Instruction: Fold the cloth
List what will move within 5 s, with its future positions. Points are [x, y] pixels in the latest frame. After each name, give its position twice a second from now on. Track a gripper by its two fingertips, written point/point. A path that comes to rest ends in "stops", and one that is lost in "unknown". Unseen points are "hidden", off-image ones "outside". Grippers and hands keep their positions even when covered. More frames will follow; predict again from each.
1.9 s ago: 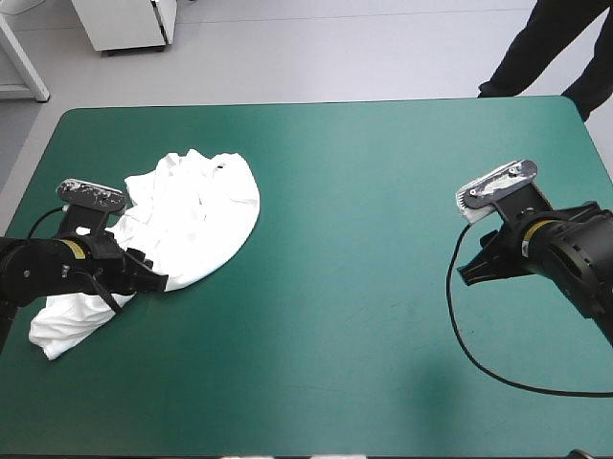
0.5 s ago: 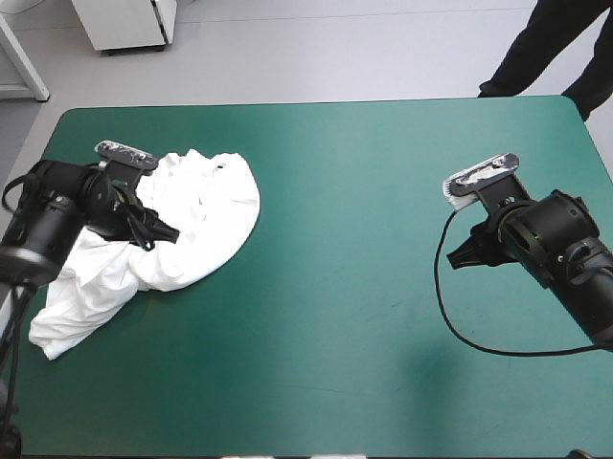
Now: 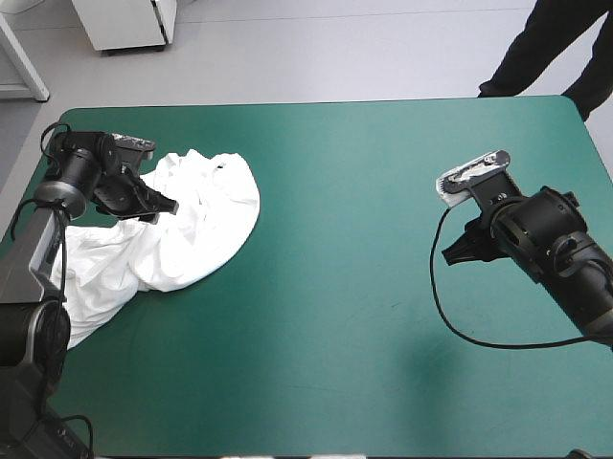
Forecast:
white T-shirt: [153, 245] [154, 245] [173, 242] [262, 253] [309, 269] [315, 272] stops
left gripper: [155, 204]/[153, 224] [180, 224]/[180, 241] [201, 234]/[201, 239] [280, 260]/[279, 263] [324, 283]/[322, 288] [282, 293]/[277, 305] [228, 301]/[220, 321] [190, 307]/[179, 332] [193, 307]/[184, 328] [197, 308]/[188, 325] [199, 312]/[194, 322]
right gripper: [466, 231]/[471, 257] [468, 230]/[472, 256] [470, 230]/[475, 256] [480, 231]/[484, 257] [482, 232]/[486, 258] [485, 236]/[491, 264] [489, 241]/[496, 270] [485, 241]/[494, 269] [459, 225]/[469, 250] [434, 209]/[444, 231] [409, 209]/[420, 229]

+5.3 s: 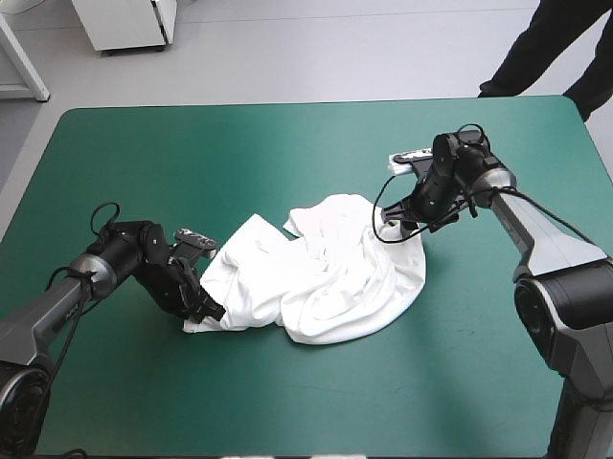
white T-shirt: [316, 272] [316, 272] [313, 267] [299, 176] [314, 244] [323, 275] [316, 274] [310, 269] stops
left gripper: [199, 317]/[197, 320] [198, 315]/[196, 319] [176, 288]/[174, 293] [62, 177]/[59, 185] [7, 160]/[7, 169] [73, 199]/[70, 207] [149, 196]/[147, 201] [206, 184]/[204, 190] [205, 186]/[199, 201] [194, 224]/[186, 246] [199, 286]/[189, 310]
right gripper: [397, 218]/[407, 236] [403, 236]/[406, 241] [425, 210]/[428, 215] [520, 71]/[523, 79] [602, 114]/[603, 123] [552, 111]/[554, 120] [480, 132]/[482, 139] [431, 148]/[433, 155] [458, 140]/[459, 154] [482, 161]/[483, 180] [457, 231]/[465, 252]

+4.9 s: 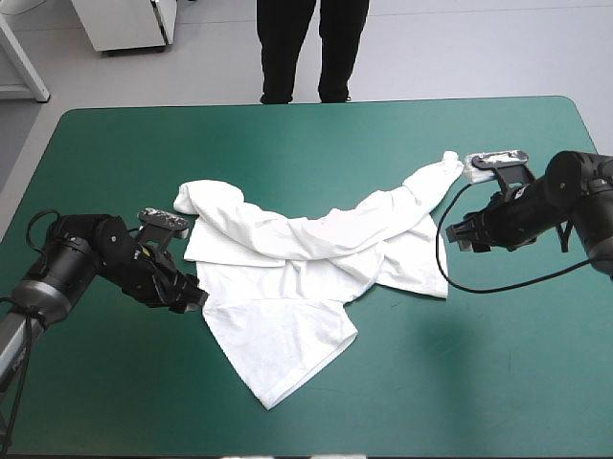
white T-shirt: [310, 269] [310, 268] [309, 268] [308, 268] [308, 268] [309, 265] [319, 230] [329, 195] [314, 249] [295, 313] [300, 325]
left gripper: [198, 285]/[188, 310] [202, 291]/[194, 309] [205, 297]/[201, 308] [209, 303]/[207, 307] [209, 303]/[207, 307] [203, 297]/[201, 301] [107, 208]/[106, 215] [10, 119]/[10, 128] [65, 131]/[64, 139] [138, 155]/[136, 161] [212, 165]/[210, 169]
right gripper: [458, 229]/[466, 251] [450, 239]/[458, 261] [442, 249]/[450, 270] [434, 260]/[442, 280] [435, 273]/[441, 286] [442, 280]/[445, 285] [524, 197]/[525, 204] [605, 114]/[605, 123] [545, 144]/[545, 152] [468, 188]/[470, 194] [439, 186]/[441, 190]

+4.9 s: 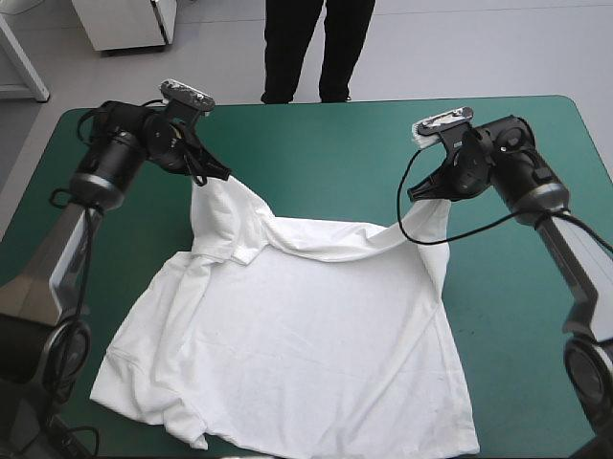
white T-shirt: [297, 331] [307, 309] [310, 302] [309, 302] [308, 302] [308, 302] [307, 300] [300, 290] [293, 280] [244, 253] [228, 248]
left gripper: [205, 175]/[203, 179] [230, 142]/[228, 146] [229, 121]/[225, 131] [212, 108]/[204, 129] [181, 166]/[171, 191] [171, 238]/[159, 263] [166, 247]/[157, 268] [145, 250]/[139, 263] [124, 253]/[122, 258] [90, 187]/[88, 191] [75, 187]/[73, 193]
right gripper: [436, 194]/[438, 198] [446, 166]/[448, 169] [458, 152]/[458, 160] [471, 146]/[469, 162] [489, 146]/[493, 169] [472, 203]/[484, 234] [435, 240]/[452, 271] [434, 240]/[451, 271] [432, 240]/[449, 271] [405, 253]/[424, 284] [400, 253]/[419, 284]

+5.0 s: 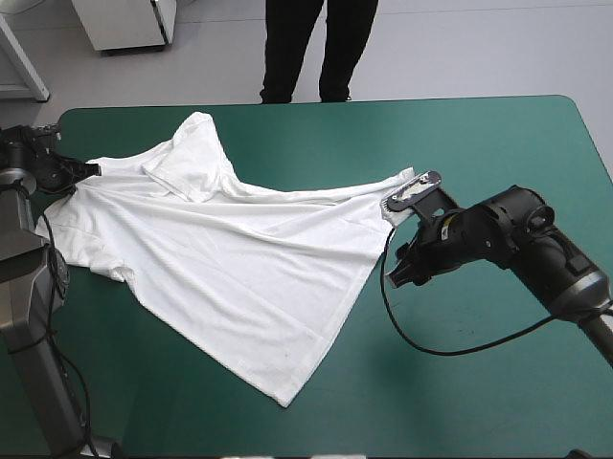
left gripper: [74, 186]/[72, 193] [88, 145]/[87, 164] [185, 175]/[174, 202] [232, 311]/[214, 335] [273, 405]/[247, 412] [298, 401]/[271, 406] [296, 401]/[277, 403] [290, 391]/[281, 393] [287, 389]/[283, 391] [289, 394]/[285, 396] [281, 396]/[277, 398]
right gripper: [399, 253]/[419, 284] [401, 253]/[420, 283] [420, 241]/[440, 272] [426, 243]/[445, 275] [426, 243]/[445, 275] [426, 243]/[445, 275] [425, 241]/[444, 273] [409, 209]/[427, 235] [396, 184]/[410, 202] [393, 178]/[400, 188] [390, 183]/[394, 187]

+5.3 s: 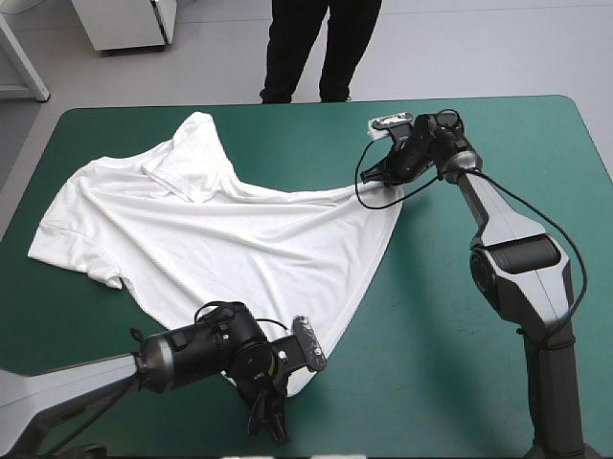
white T-shirt: [223, 249] [279, 236] [335, 223] [347, 207] [292, 186] [291, 131] [324, 87] [326, 96] [326, 128] [333, 179] [331, 263]
left gripper: [272, 398]/[268, 400] [189, 265]/[189, 270] [107, 132]/[110, 139] [54, 40]/[57, 47] [46, 12]/[47, 14] [92, 0]/[92, 0] [152, 0]/[152, 0] [183, 12]/[183, 15] [203, 65]/[201, 70] [207, 173]/[205, 177] [187, 354]/[185, 359]
right gripper: [386, 182]/[389, 186] [473, 143]/[475, 149] [560, 105]/[561, 113] [599, 64]/[599, 71] [562, 19]/[563, 21] [524, 0]/[526, 0] [499, 0]/[501, 0] [468, 19]/[470, 22] [451, 80]/[453, 85] [458, 186]/[460, 191] [482, 350]/[485, 354]

